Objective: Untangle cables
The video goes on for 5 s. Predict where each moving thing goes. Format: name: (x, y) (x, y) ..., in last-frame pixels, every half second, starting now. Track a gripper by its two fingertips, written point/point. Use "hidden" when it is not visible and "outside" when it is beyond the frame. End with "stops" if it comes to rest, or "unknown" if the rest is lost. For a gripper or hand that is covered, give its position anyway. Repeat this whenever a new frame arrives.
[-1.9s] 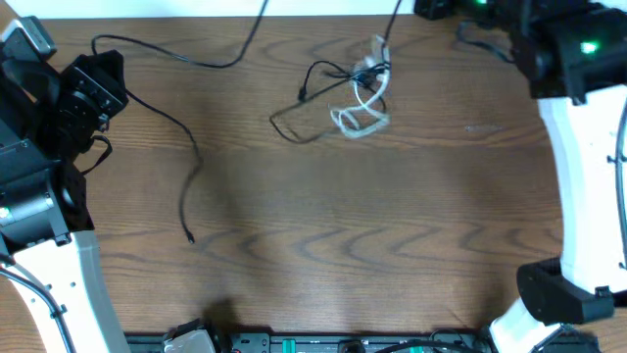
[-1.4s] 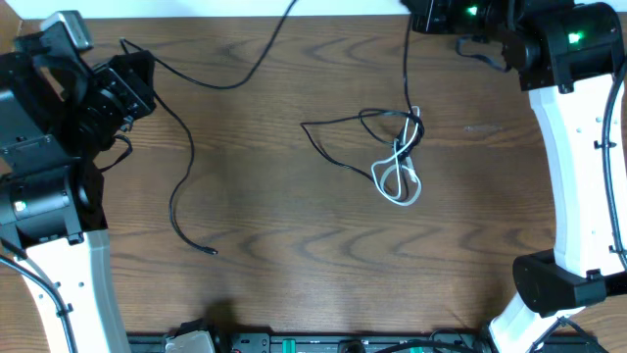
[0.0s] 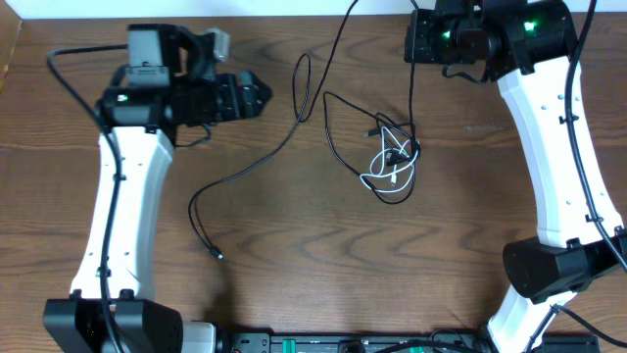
white cable: (392, 165) (392, 165) (392, 165) (393, 166) (391, 168) (389, 170) (385, 170) (378, 169) (372, 169) (365, 183) (349, 183)
long black cable: (309, 123) (309, 123) (319, 114) (328, 108) (329, 107) (330, 106) (348, 103) (389, 96) (431, 88) (460, 113) (461, 114)
short black cable: (374, 149) (374, 149) (374, 149) (374, 149) (373, 150) (372, 151) (371, 153) (369, 155) (367, 157) (355, 175) (339, 171)
robot's left gripper: (238, 98)/(274, 93) (309, 98)/(345, 96) (348, 130)/(383, 125) (367, 136)/(400, 126) (380, 127)/(412, 117) (390, 138)/(418, 128) (389, 151)/(390, 150) (365, 164)/(367, 163) (350, 175)/(352, 175) (334, 201)/(336, 202) (305, 197)/(308, 198)
robot's right gripper: (407, 42)/(407, 42) (408, 44)/(408, 44) (408, 45)/(408, 45) (408, 46)/(408, 46) (408, 46)/(408, 46) (408, 47)/(408, 47) (408, 42)/(408, 42) outside outside outside outside

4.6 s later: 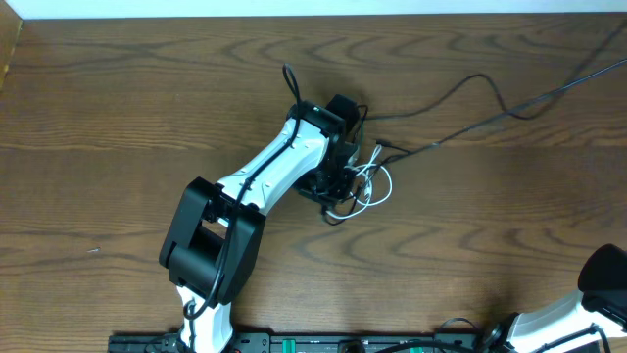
white cable: (363, 185) (346, 182) (298, 160) (277, 154) (279, 149) (300, 159) (306, 162) (309, 162) (292, 162) stops
long black cable: (465, 118) (460, 113) (441, 100) (408, 141) (402, 149) (394, 143) (387, 132) (387, 135) (387, 142) stops
short black cable: (353, 178) (335, 169) (290, 145) (270, 141) (289, 132) (309, 128) (318, 113) (313, 118) (299, 132) (293, 134) (289, 135)
robot's left gripper: (326, 205)/(331, 207) (299, 187)/(301, 188) (246, 156)/(248, 156) (216, 146)/(217, 146) (239, 93)/(241, 94) (245, 54)/(247, 54) outside (221, 15)/(223, 15) (208, 52)/(210, 51) (196, 86)/(198, 86) (196, 92)/(198, 92)
robot's right gripper: outside outside outside outside outside (482, 17)/(525, 13) (406, 61)/(441, 49) (377, 88)/(406, 76) (348, 112)/(377, 98) (305, 126)/(327, 106) (298, 139)/(314, 125)

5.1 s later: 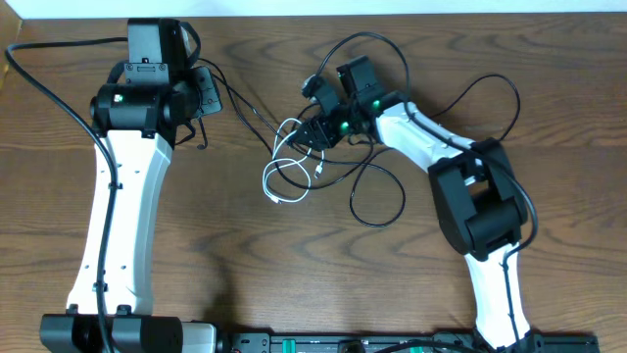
white cable: (292, 162) (313, 138) (399, 64) (465, 47) (428, 107) (394, 140) (393, 143) (393, 144) (391, 141) (387, 122) (410, 99)
long black cable: (387, 142) (390, 139) (392, 108) (395, 94) (389, 120) (384, 135) stops
short black cable: (289, 135) (289, 135) (289, 134) (301, 140) (309, 146) stops
robot's left gripper: (196, 92)/(198, 92) (196, 93)/(198, 93) (170, 103)/(172, 103) (144, 110)/(146, 109) stops
robot's right gripper: (294, 138)/(309, 125) (311, 126)/(311, 126) outside (524, 1)/(524, 1) (499, 54)/(515, 56) (469, 81)/(496, 84) (397, 117)/(423, 115) (381, 148)/(411, 151) (383, 149)/(391, 151) (387, 74)/(387, 74) outside

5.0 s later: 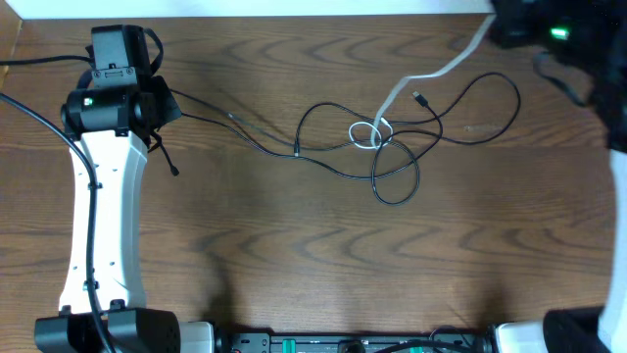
white cable: (404, 98) (507, 110) (539, 100) (547, 82) (554, 64) (559, 69) (562, 83) (562, 84) (558, 82) (578, 75) (618, 69)
long black cable: (386, 134) (384, 135) (384, 135) (384, 135) (384, 135) (384, 135) (384, 135) (384, 135) (384, 135) (405, 125) (440, 106)
robot's left gripper: (143, 110)/(145, 109) (143, 109)/(145, 108) (147, 110)/(149, 110) (147, 111)/(149, 110) (152, 111)/(154, 110) stops
robot's right gripper: outside outside outside outside outside outside (592, 57)/outside (544, 90)/(564, 101) (547, 90)/(549, 91) (606, 35)/(606, 35) outside

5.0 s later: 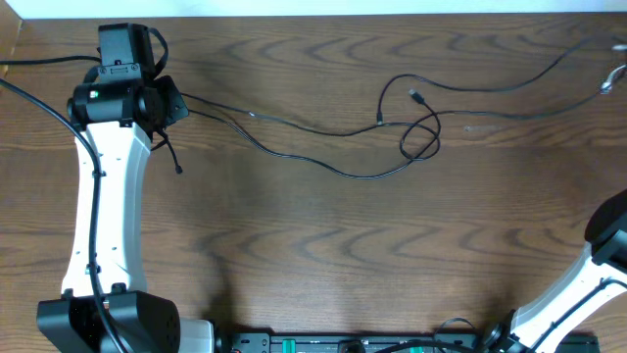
white cable: (619, 69) (604, 74) (609, 79) (620, 83) (620, 83) hidden (620, 83) stops
long black cable: (441, 106) (434, 110) (431, 111) (431, 111) (430, 110) (427, 107) (349, 108) (339, 117) (344, 127) stops
short black cable: (308, 144) (307, 144) (307, 144) (307, 144) (305, 142) (299, 133) (225, 128) (226, 154) (243, 163) (249, 152) (250, 148)
robot's left gripper: (156, 110)/(158, 110) (156, 110)/(158, 110) (156, 110)/(158, 110) (157, 110)/(159, 109) (162, 110)/(164, 109) (164, 71)/(167, 71) (66, 31)/(69, 31) (136, 81)/(138, 81) (181, 112)/(185, 110) (195, 120)/(214, 113) (195, 120)/(214, 113)
robot's right gripper: outside (597, 58)/(597, 58) outside (625, 76)/outside (616, 39)/outside (502, 44)/(544, 49) (435, 58)/(476, 53) (407, 69)/(447, 61) (389, 96)/(428, 91) (351, 118)/(387, 112) (336, 142)/(352, 142)

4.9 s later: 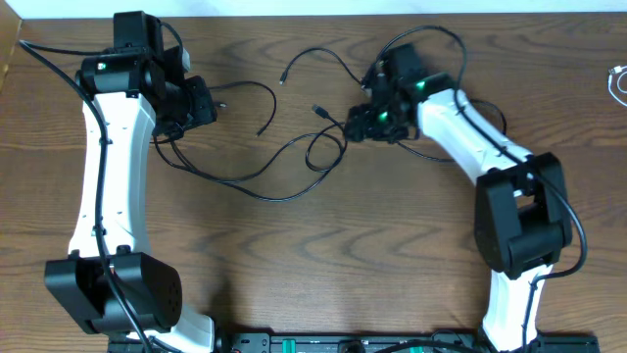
long black cable: (345, 128) (345, 128) (344, 128) (335, 130) (348, 106) (379, 99) (413, 92) (454, 86) (479, 99) (485, 111) (485, 112)
short black cable: (250, 148) (250, 148) (250, 148) (244, 149) (266, 128) (296, 135) (322, 140) (333, 141) (354, 149) (364, 153) (364, 153)
robot's left gripper: (195, 120)/(214, 113) (195, 120)/(214, 113) (195, 120)/(214, 113) (195, 120)/(214, 113) (195, 120)/(214, 113) (197, 119)/(216, 112) (250, 87)/(273, 86) (254, 84)/(277, 84) (282, 117)/(302, 120) (384, 145)/(401, 159) (427, 181)/(441, 201)
robot's right gripper: (343, 135)/(366, 134) (330, 146)/(340, 146) (325, 147)/(334, 148) (319, 140)/(319, 140) (380, 40)/(380, 40) outside (459, 8)/(459, 8) outside outside outside outside

